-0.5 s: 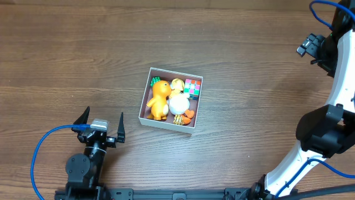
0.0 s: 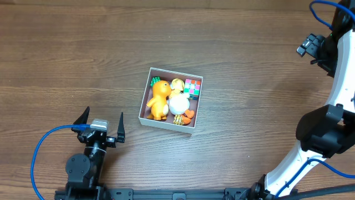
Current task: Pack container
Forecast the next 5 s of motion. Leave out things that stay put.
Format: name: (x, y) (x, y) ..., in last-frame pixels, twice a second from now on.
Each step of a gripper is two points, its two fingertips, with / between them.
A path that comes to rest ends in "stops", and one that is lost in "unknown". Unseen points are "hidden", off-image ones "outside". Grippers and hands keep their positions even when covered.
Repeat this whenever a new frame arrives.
robot's right gripper: (303, 57)/(328, 73) (303, 57)/(328, 73) (303, 57)/(328, 73) (304, 55)/(329, 72) (321, 17)/(348, 37) outside (318, 62)/(350, 78) (309, 97)/(340, 102) (295, 111)/(325, 110) (284, 106)/(313, 105) (273, 103)/(300, 104)

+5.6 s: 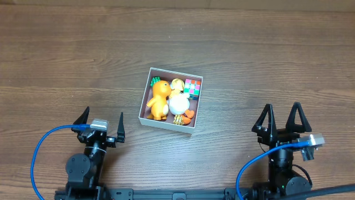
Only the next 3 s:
robot's right gripper: (269, 104)/(296, 103) (272, 108)/(299, 105) (260, 104)/(285, 105) (248, 109)/(272, 111) (245, 110)/(271, 110) stops

